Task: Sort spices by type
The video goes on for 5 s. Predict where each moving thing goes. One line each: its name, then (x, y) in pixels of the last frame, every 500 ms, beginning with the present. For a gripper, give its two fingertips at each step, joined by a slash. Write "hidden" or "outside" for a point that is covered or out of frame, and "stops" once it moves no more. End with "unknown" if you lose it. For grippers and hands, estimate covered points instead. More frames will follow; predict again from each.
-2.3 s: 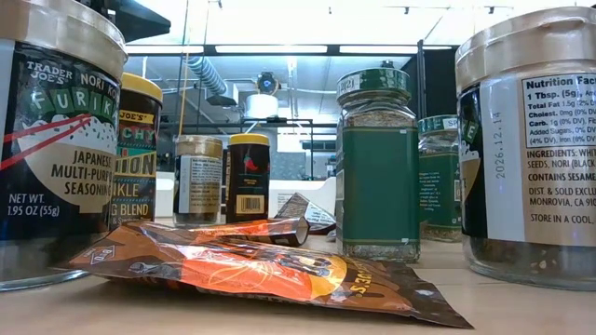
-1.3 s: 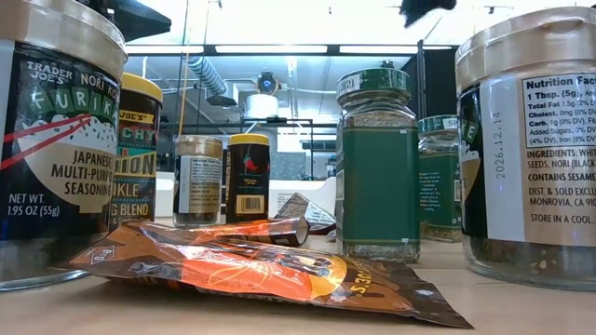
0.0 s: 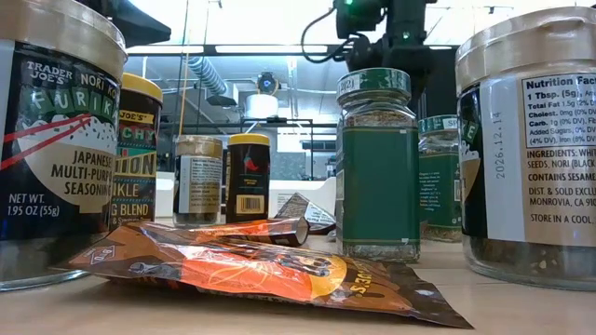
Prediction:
right gripper: (402, 126)/(384, 123) (416, 124)/(393, 122) (426, 142)/(402, 140) (425, 150)/(402, 146) (428, 158)/(406, 154) (427, 158)/(408, 154) (424, 158)/(412, 154) (424, 158)/(412, 154) (421, 135)/(410, 131) (423, 126)/(414, 123) (426, 138)/(417, 135)

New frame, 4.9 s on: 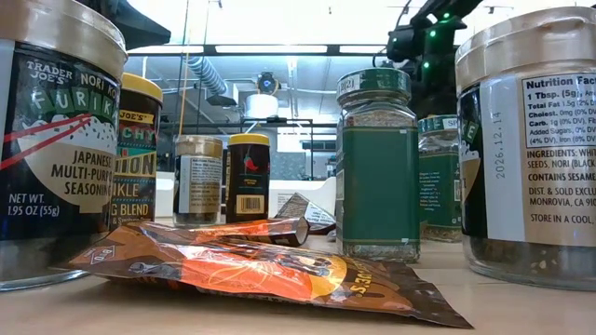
left gripper: (170, 33)/(168, 43) (169, 35)/(166, 44) (168, 37)/(165, 46) (168, 37)/(165, 46) outside outside outside outside (217, 112)/(224, 95) (215, 123)/(224, 105) (196, 137)/(210, 130)
right gripper: (428, 135)/(419, 132) (417, 152)/(409, 149) (415, 169)/(407, 167) (422, 169)/(402, 167) (420, 136)/(411, 132) (416, 93)/(424, 90) (415, 62)/(435, 58) (425, 73)/(443, 71) (436, 84)/(450, 83) (438, 90)/(453, 90) (438, 91)/(453, 91)

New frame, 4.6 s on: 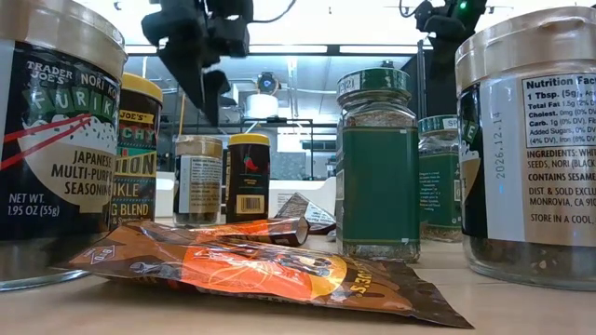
furikake jar with beige lid: (198, 182) (198, 182) (198, 182) (204, 176) (209, 153) (181, 149) (153, 145) (148, 154) (150, 165) (155, 174) (159, 182)
left gripper: (214, 127)/(223, 108) (191, 140)/(207, 136) (196, 151)/(207, 142) (202, 146)/(211, 138) (212, 125)/(216, 119) (183, 124)/(189, 120) (155, 123)/(162, 121) (148, 134)/(156, 132) (147, 147)/(158, 145) (149, 155)/(165, 153) (151, 163)/(173, 161)
right gripper: (438, 91)/(453, 91) (438, 91)/(453, 91) (438, 91)/(453, 91) (438, 91)/(453, 91) (437, 91)/(452, 91) (436, 89)/(451, 89) (434, 88)/(449, 88) (433, 87)/(448, 87) (432, 85)/(447, 85) stops

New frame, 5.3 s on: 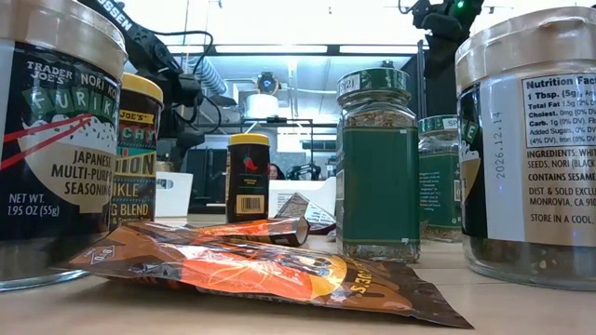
glass spice jar with green lid: hidden hidden hidden hidden hidden hidden hidden hidden hidden (165, 160) (218, 147)
left gripper: (152, 167)/(177, 166) (182, 126)/(183, 130) (201, 93)/(186, 102) (170, 94)/(173, 98) (140, 95)/(160, 95) (125, 111)/(150, 111) (118, 129)/(142, 128) (125, 140)/(140, 136) (135, 136)/(147, 133) (164, 130)/(170, 128) (221, 124)/(218, 123)
right gripper: (428, 82)/(444, 82) (426, 79)/(442, 80) (425, 77)/(440, 78) (424, 77)/(440, 78) (424, 76)/(440, 77) (423, 75)/(438, 77) (422, 74)/(437, 76) (421, 74)/(436, 76) (421, 74)/(435, 76) (417, 73)/(432, 76) (408, 71)/(425, 75)

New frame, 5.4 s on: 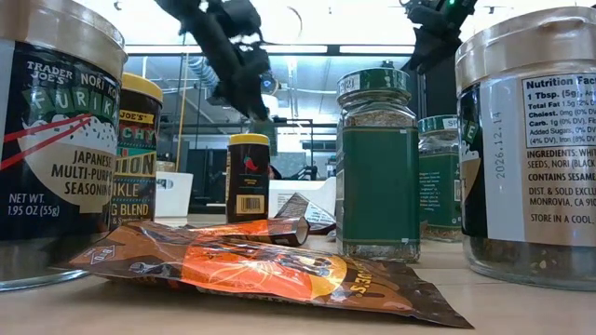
glass spice jar with green lid: (260, 136) (263, 163) (260, 170) (258, 177) (258, 178) (257, 184) stops
left gripper: (266, 118)/(257, 119) (264, 147)/(257, 145) (262, 154)/(255, 153) (261, 162)/(253, 160) (261, 163)/(253, 161) (260, 168)/(252, 167) (260, 172)/(248, 170) (263, 170)/(243, 169) (263, 124)/(248, 116) (244, 97)/(242, 86) (221, 69)/(218, 59)
right gripper: (401, 70)/(420, 73) (401, 70)/(420, 73) (401, 70)/(420, 74) (400, 71)/(419, 74) (400, 71)/(419, 74) (400, 71)/(419, 74) (400, 71)/(419, 74) (400, 71)/(419, 74) (400, 71)/(419, 74) (392, 65)/(405, 70) (341, 58)/(347, 67)

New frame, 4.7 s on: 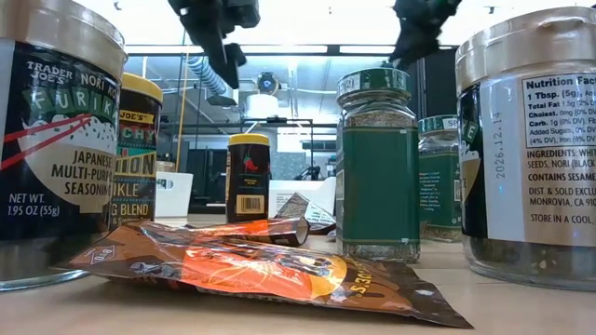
black chili bottle with yellow lid: (248, 181) (248, 181) (248, 181) (248, 181) (248, 181) (248, 181) (250, 181) (282, 147) (371, 126) hidden hidden
left gripper: (235, 89)/(238, 78) (212, 55)/(205, 47) (196, 35)/(190, 30) (186, 38)/(183, 32) (184, 39)/(182, 33) (185, 39)/(182, 33) (185, 39)/(183, 33) (185, 39)/(183, 33) (190, 36)/(187, 30) stops
right gripper: (387, 62)/(399, 68) (310, 56)/(312, 67) (232, 57)/(246, 67) (224, 109)/(245, 119) (226, 138)/(244, 141) (230, 152)/(244, 149) (233, 155)/(245, 151) (267, 129)/(278, 126) (365, 104)/(374, 102) (402, 124)/(412, 122) (425, 140)/(434, 138)

